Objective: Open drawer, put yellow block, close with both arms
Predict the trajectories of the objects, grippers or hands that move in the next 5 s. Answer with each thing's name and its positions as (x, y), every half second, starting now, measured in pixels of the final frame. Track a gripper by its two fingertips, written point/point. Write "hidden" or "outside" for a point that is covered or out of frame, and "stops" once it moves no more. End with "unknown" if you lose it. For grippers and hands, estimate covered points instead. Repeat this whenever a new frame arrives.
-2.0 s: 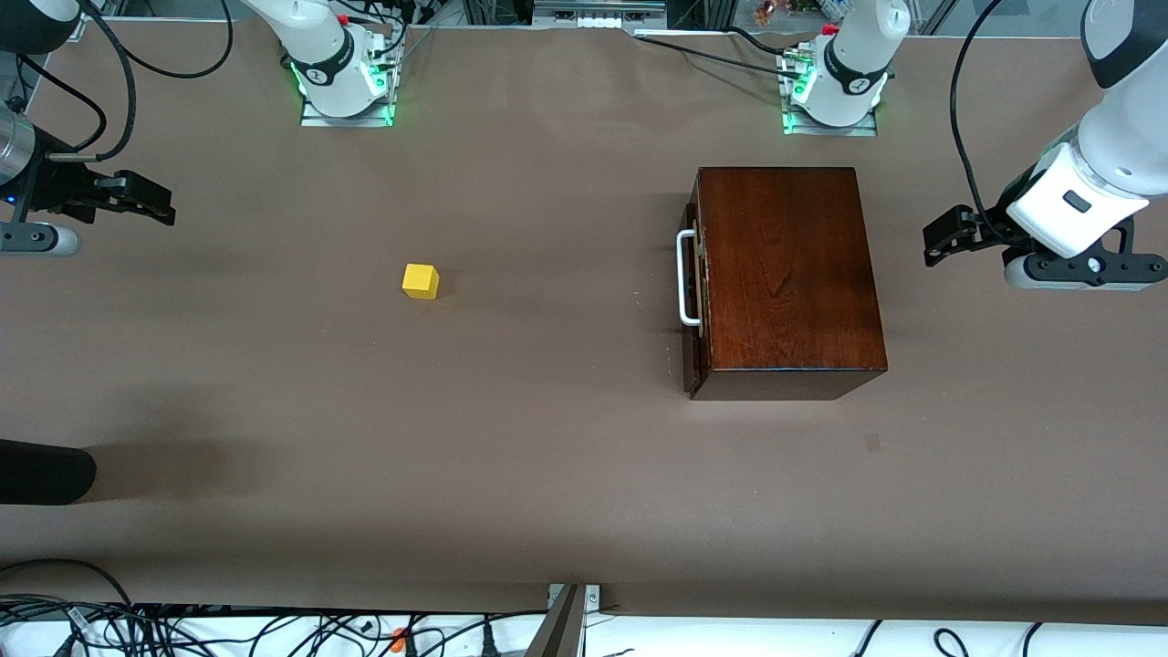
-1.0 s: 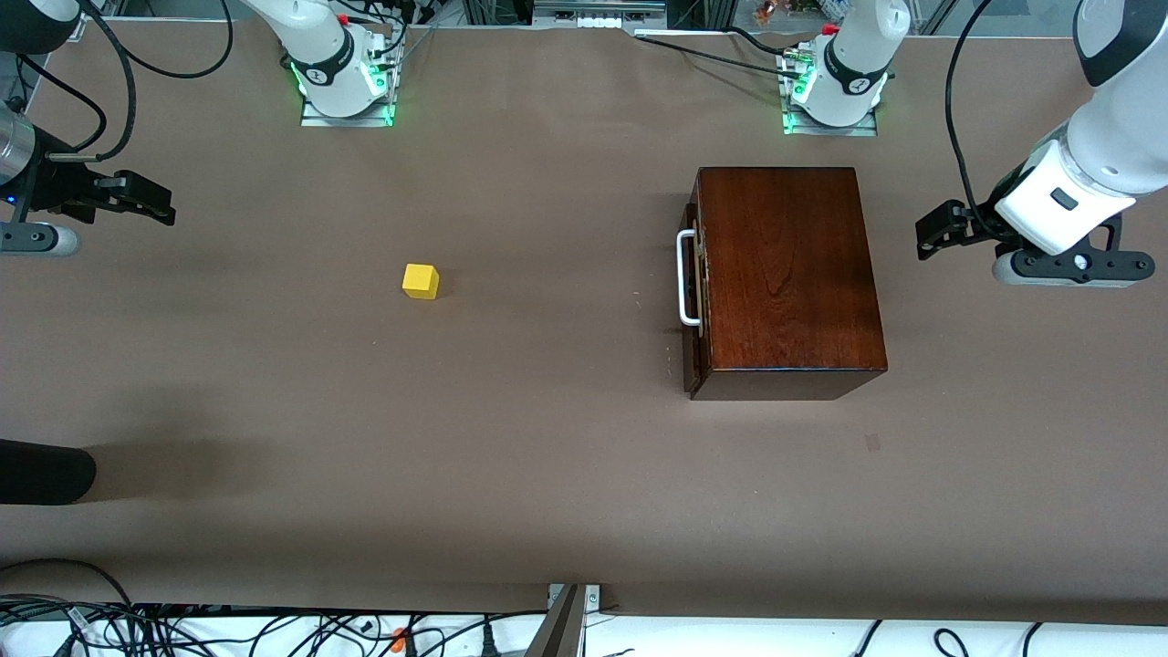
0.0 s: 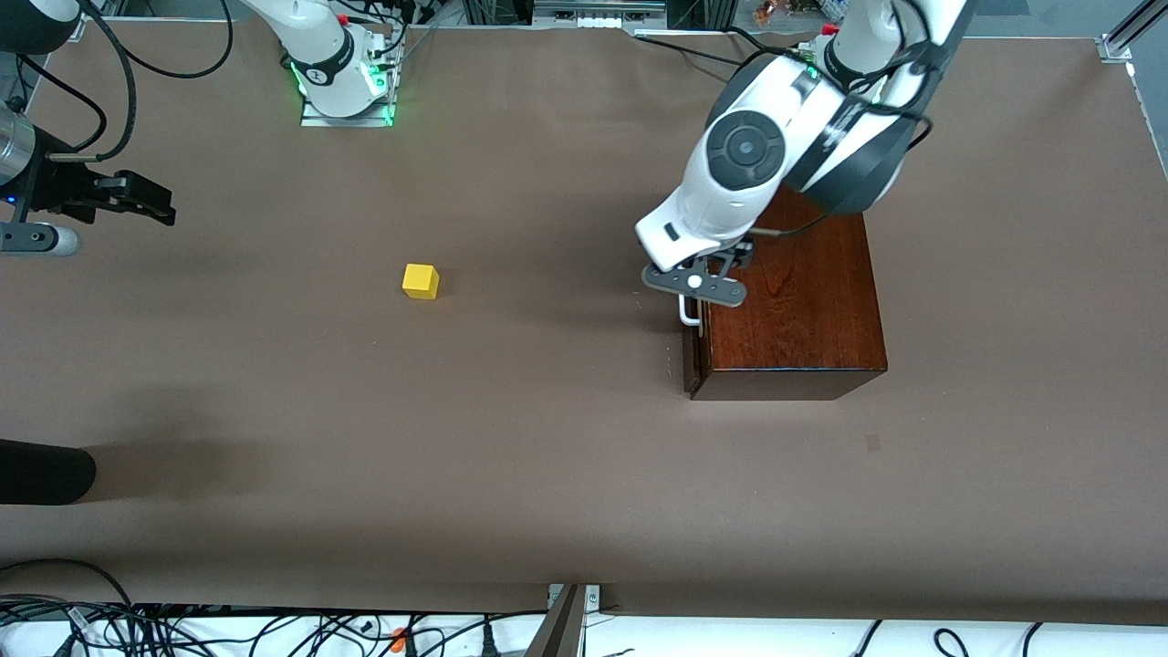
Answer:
wooden drawer with white handle: (770, 279) (770, 279) (770, 279) (770, 279) (766, 279) (753, 279) (730, 280) (711, 281) stops
robot's left gripper: (661, 250)/(718, 263) (644, 265)/(697, 278) (637, 271)/(690, 274) (638, 274)/(689, 276) (632, 275)/(682, 275) (616, 276)/(666, 276) (589, 276)/(640, 276) (562, 280)/(613, 282) (567, 274)/(619, 274) (592, 261)/(649, 258) (745, 259)/(815, 261)

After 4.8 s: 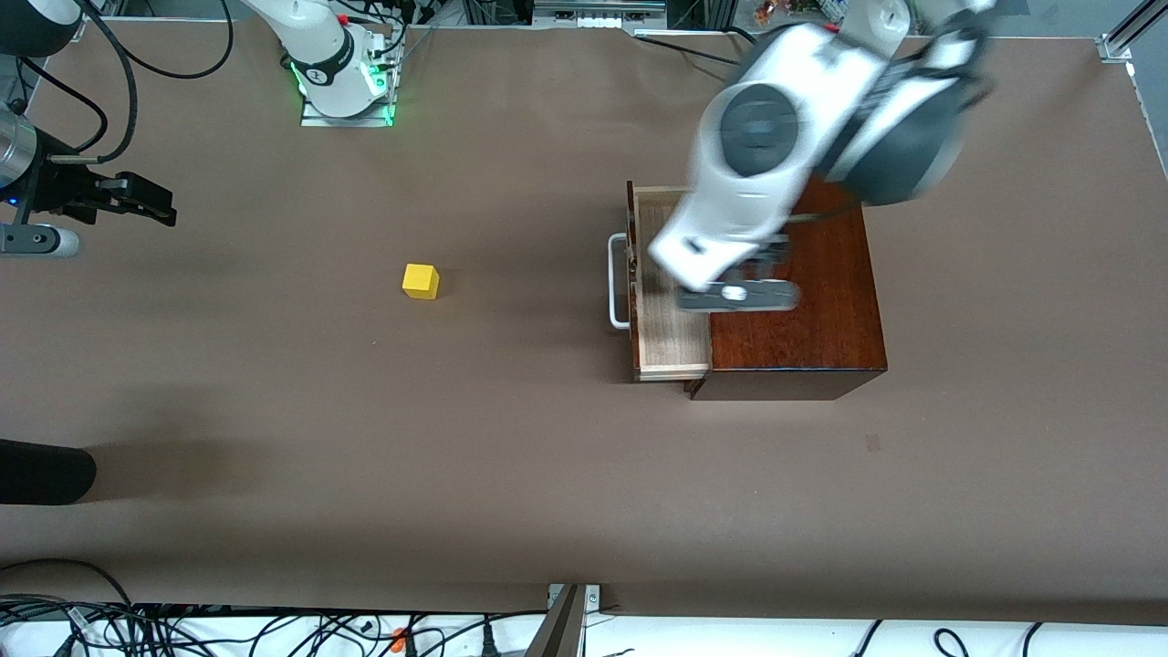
robot's left gripper: (677, 267)/(742, 265) (832, 241)/(907, 252) (934, 244)/(1012, 258) (961, 240)/(1038, 250) (961, 239)/(1038, 250) (958, 239)/(1036, 249) (958, 235)/(1035, 246) stops
robot's right gripper: (98, 217)/(171, 219) (98, 217)/(171, 219) (98, 217)/(171, 219) (98, 217)/(171, 219) (98, 217)/(171, 219) (98, 217)/(171, 219) (98, 217)/(171, 219) (171, 209)/(241, 216) (288, 185)/(354, 199) (343, 235)/(399, 248) (385, 252)/(431, 263)

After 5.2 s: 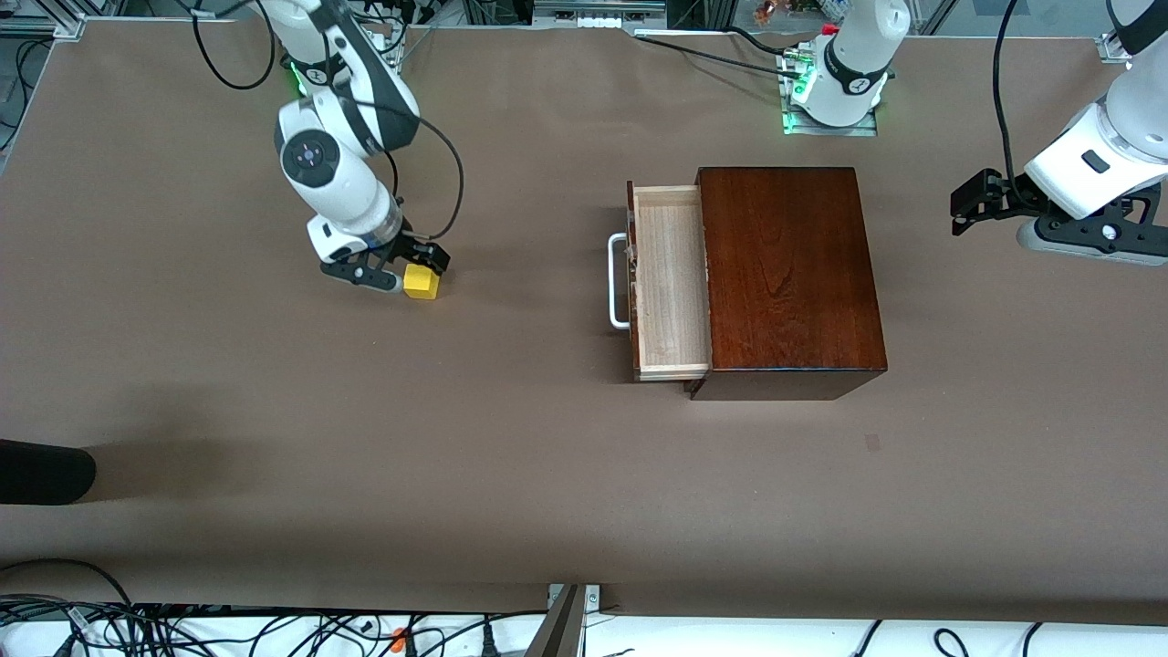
yellow block: (420, 281) (420, 281) (419, 282) (403, 286) (410, 249) (547, 207) (642, 209) (658, 236) (657, 256) stops
robot's left gripper: (958, 228)/(1035, 238) (958, 228)/(1035, 238) (958, 228)/(1035, 238) (958, 227)/(1035, 238) (958, 227)/(1035, 238) (959, 227)/(1035, 237) (959, 227)/(1035, 237) (959, 227)/(1036, 237) (959, 227)/(1036, 237) (959, 227)/(1036, 237) (932, 211)/(1003, 225)
robot's right gripper: (393, 259)/(438, 271) (397, 274)/(440, 285) (408, 277)/(439, 284) (386, 283)/(414, 291) (392, 234)/(422, 252) (556, 175)/(573, 205) (650, 188)/(654, 221) (659, 228)/(661, 258) (659, 238)/(661, 277) (611, 213)/(617, 271) (379, 205)/(424, 256)

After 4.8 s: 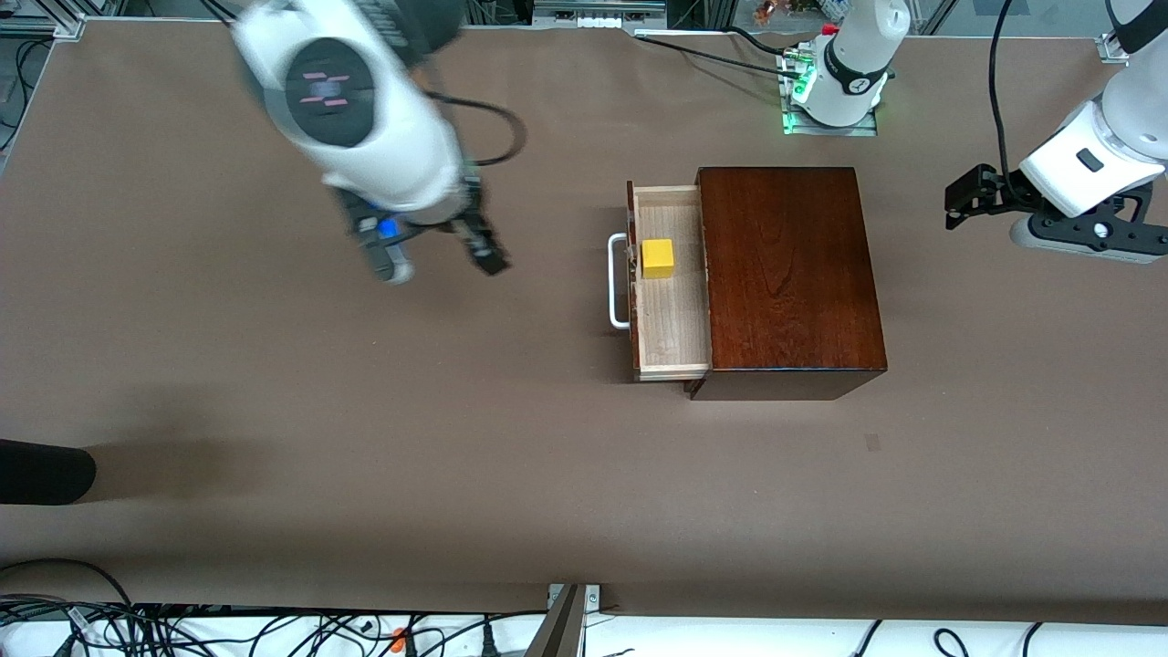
yellow block: (657, 257) (657, 257) (657, 257) (657, 257) (657, 257) (665, 257) (682, 257) hidden hidden hidden hidden
wooden drawer with white handle: (704, 281) (704, 281) (704, 281) (704, 281) (704, 281) (712, 281) (730, 280) (750, 279) (763, 279) stops
robot's left gripper: (951, 222)/(1027, 233) (846, 200)/(904, 224) (705, 184)/(745, 233) (609, 229)/(622, 283) (581, 248)/(574, 298) (601, 261)/(594, 309) (630, 263)/(625, 312) (648, 266)/(646, 315) (664, 272)/(664, 323) stops
robot's right gripper: (467, 196)/(498, 255) (254, 217)/(314, 250) (135, 238)/(202, 246) (98, 249)/(168, 248) (96, 256)/(167, 255) (99, 257)/(169, 256) (100, 260)/(171, 259) (100, 265)/(172, 264) stops

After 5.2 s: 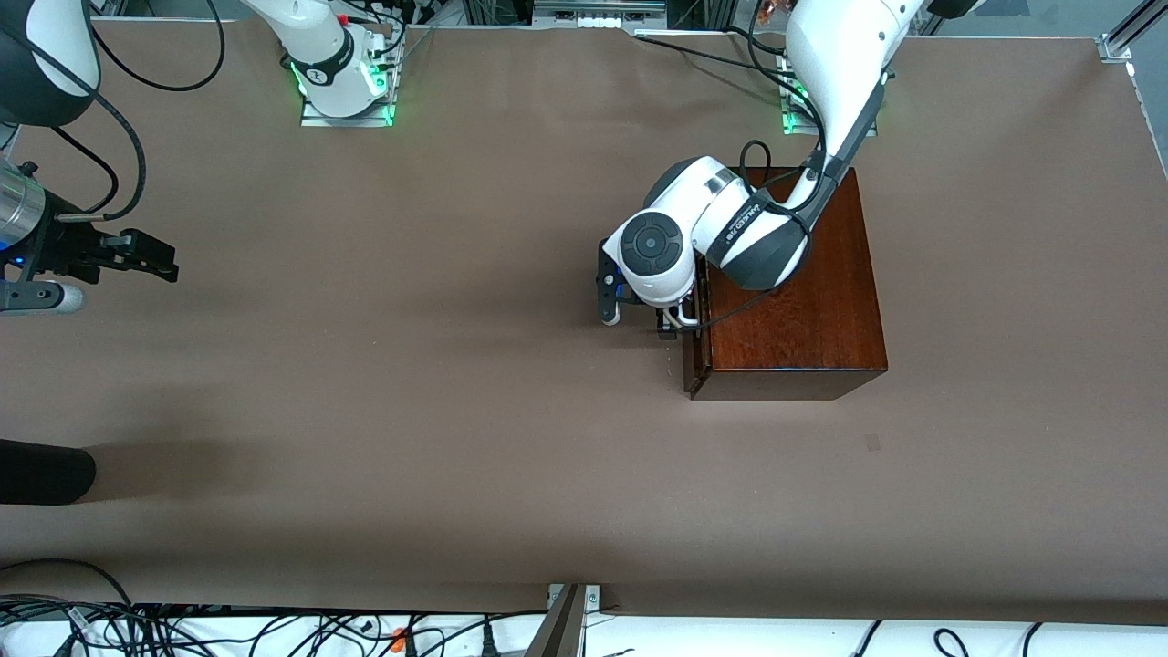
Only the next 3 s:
robot's left gripper: (670, 273)/(671, 323) (652, 262)/(663, 315) (738, 222)/(780, 273) (892, 238)/(964, 265) (960, 234)/(1034, 239) stops

